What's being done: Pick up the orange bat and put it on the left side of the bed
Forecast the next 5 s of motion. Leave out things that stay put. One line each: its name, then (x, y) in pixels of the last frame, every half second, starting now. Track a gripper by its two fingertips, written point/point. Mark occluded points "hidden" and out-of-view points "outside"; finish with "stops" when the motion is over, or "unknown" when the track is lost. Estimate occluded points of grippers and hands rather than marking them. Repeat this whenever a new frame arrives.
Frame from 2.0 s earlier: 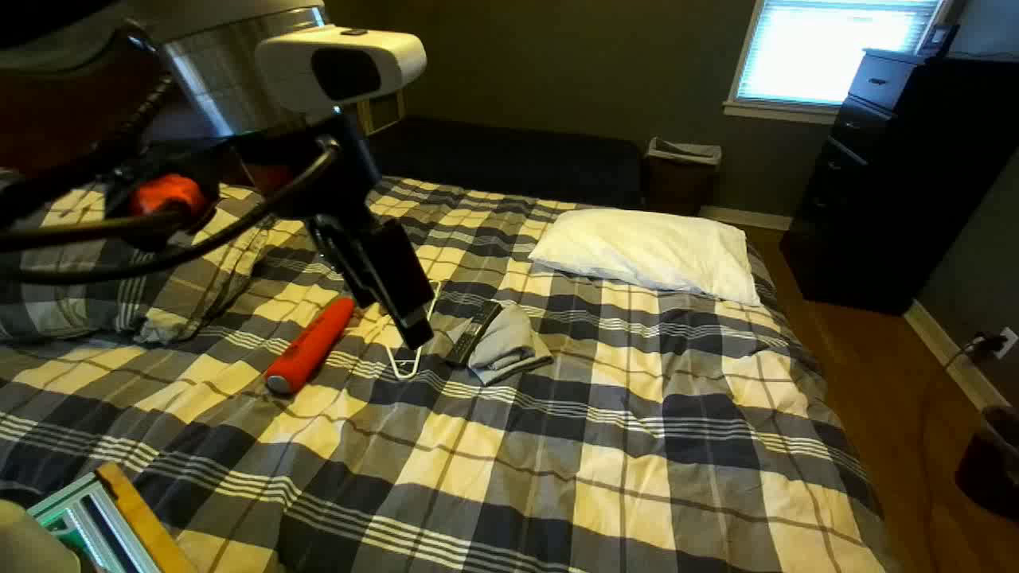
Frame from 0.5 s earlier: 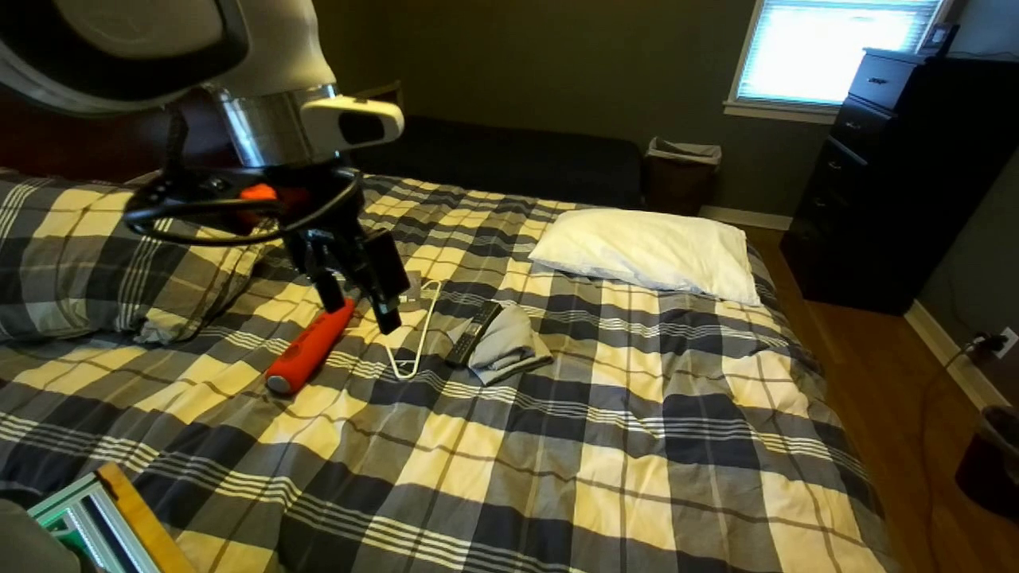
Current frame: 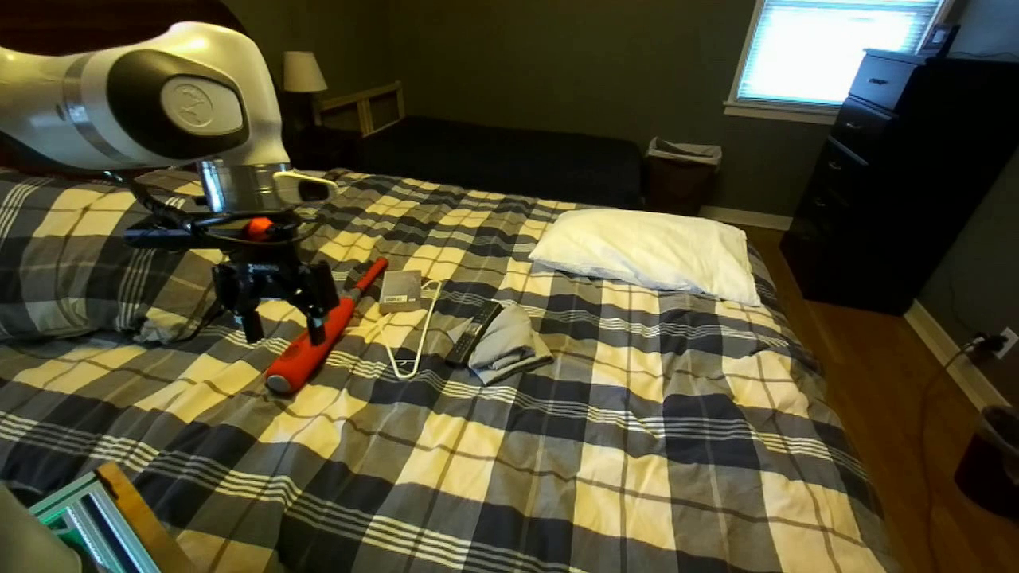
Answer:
gripper: (322, 343)/(263, 341) (331, 330)/(275, 328) (327, 331)/(278, 332) (320, 338)/(274, 337) (335, 308)/(297, 296) (340, 325)/(306, 316) (341, 330)/(307, 321) (335, 346)/(302, 337) (332, 354)/(301, 344) (326, 327)/(294, 315) (332, 312)/(301, 299)

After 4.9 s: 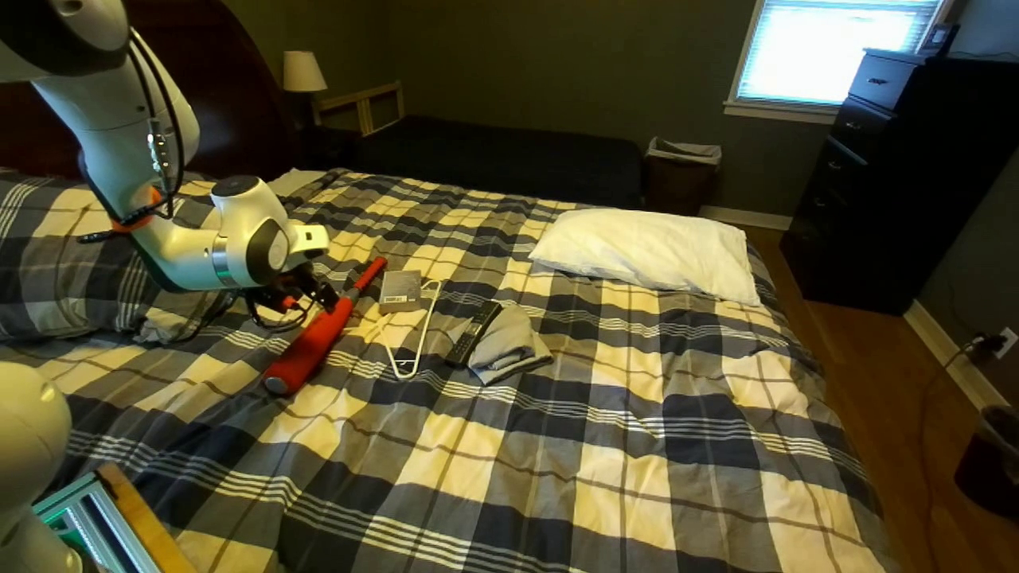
orange bat: (322, 331) (322, 331) (322, 331) (322, 331) (322, 331) (322, 331) (322, 316) (322, 293) (322, 271) (333, 279) (344, 287)
gripper: (331, 310)/(300, 298) (333, 313)/(302, 301) (333, 313)/(302, 301) (334, 320)/(303, 308) (323, 348)/(292, 334) (323, 357)/(291, 343) (318, 375)/(283, 362) (312, 368)/(288, 359) (313, 314)/(290, 307) (337, 314)/(317, 307) (329, 324)/(310, 317)

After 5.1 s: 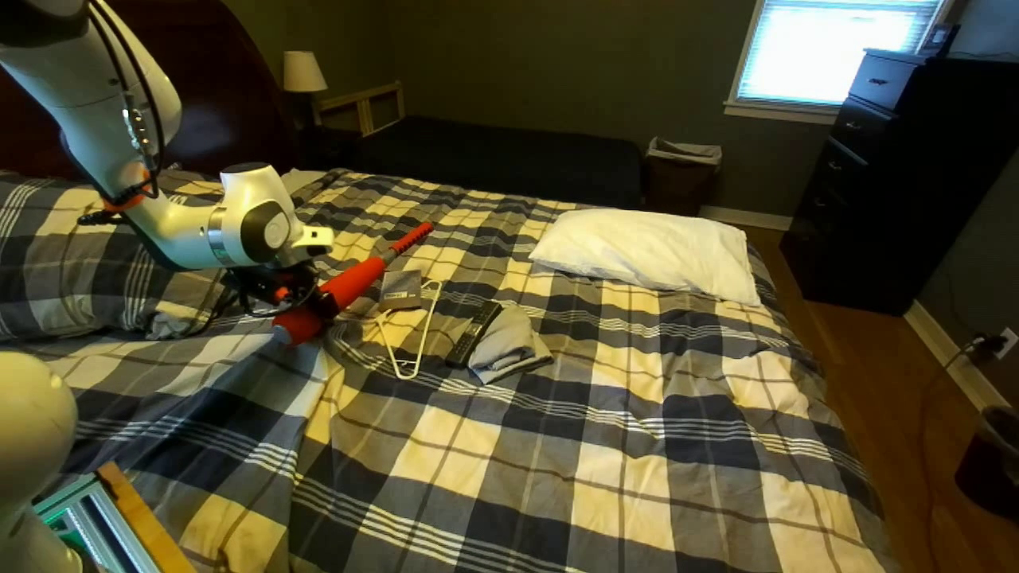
orange bat: (346, 288) (348, 288) (360, 291) (383, 287) (420, 270) (449, 265) (520, 266) (589, 317) (597, 392) (595, 433) (599, 453)
gripper: (329, 325)/(310, 318) (328, 326)/(311, 318) (336, 329)/(320, 321) (353, 329)/(339, 320) (394, 311)/(382, 300) (403, 310)/(391, 298) (467, 318)/(462, 302) (506, 362)/(506, 340) (493, 427)/(503, 398) (455, 406)/(468, 381) (461, 429)/(474, 403)

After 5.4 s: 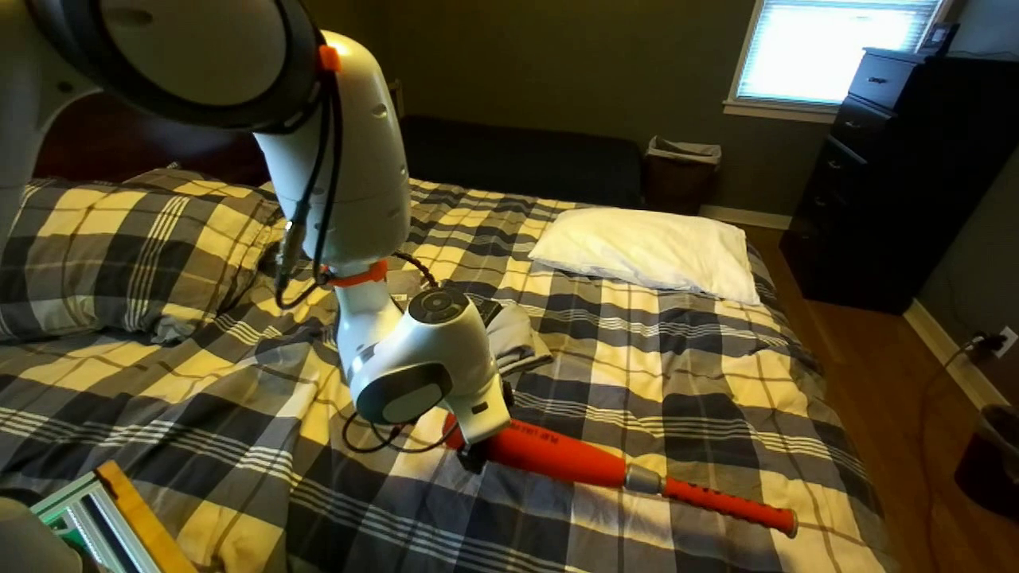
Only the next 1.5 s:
orange bat: (602, 470) (575, 470) stops
gripper: (490, 459)/(502, 431) (471, 468)/(483, 437) (455, 464)/(471, 422) (361, 424)/(370, 386)

